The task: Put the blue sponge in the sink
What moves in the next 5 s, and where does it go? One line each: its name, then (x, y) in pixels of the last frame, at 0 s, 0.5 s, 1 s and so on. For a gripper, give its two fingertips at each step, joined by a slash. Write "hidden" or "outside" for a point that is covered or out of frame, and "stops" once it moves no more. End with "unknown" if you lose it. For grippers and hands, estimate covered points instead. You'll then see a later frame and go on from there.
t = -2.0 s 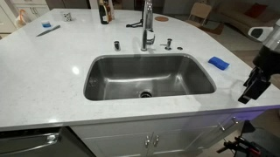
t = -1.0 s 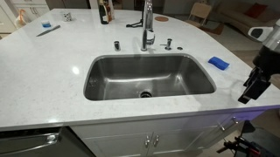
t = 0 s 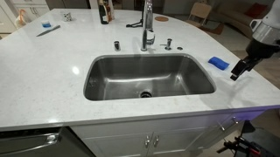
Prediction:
gripper: (245, 70)/(233, 79) (250, 64)/(238, 72) (255, 57)/(247, 65) (255, 54)/(251, 62) (244, 52)/(242, 59) (234, 52)/(232, 59) (229, 55)/(226, 61) (223, 54)/(218, 60) (221, 56)/(215, 61) (221, 59)/(215, 64) (221, 62)/(217, 65)

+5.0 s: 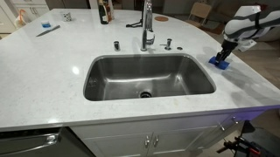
blue sponge: (219, 63) (213, 62) (207, 61) (201, 60) (194, 60) (187, 63) (182, 67) (181, 71) (178, 73) (175, 72) (172, 71)
gripper: (221, 62)/(217, 65) (217, 61)/(216, 62) (209, 61)/(209, 61) (202, 60)/(202, 60) (195, 60)/(194, 61) (187, 62)/(187, 63) (183, 67)/(182, 67) (182, 71)/(181, 71) (178, 73)/(178, 73) (175, 71)/(174, 71) (173, 70)/(172, 70)

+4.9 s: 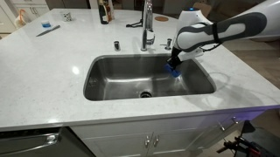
blue sponge: (172, 71) (172, 71) (172, 71) (165, 73) (158, 75) (158, 78) (158, 81) (158, 84) (156, 85) (155, 85) (153, 85)
gripper: (173, 70)/(173, 70) (173, 70)/(172, 70) (173, 70)/(172, 70) (168, 70)/(167, 70) (160, 74)/(159, 75) (158, 76)/(157, 77) (158, 81)/(157, 81) (159, 84)/(158, 84) (157, 85)/(157, 85) (156, 85)/(155, 86) (154, 84)/(153, 84)

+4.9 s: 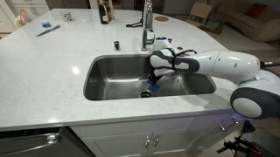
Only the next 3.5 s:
gripper: (154, 84)/(154, 85) (154, 84)/(153, 84) (155, 84)/(152, 84) (155, 84)/(152, 84) (155, 83)/(151, 84) (158, 81)/(149, 84) (157, 77)/(148, 80) (160, 73)/(150, 76)

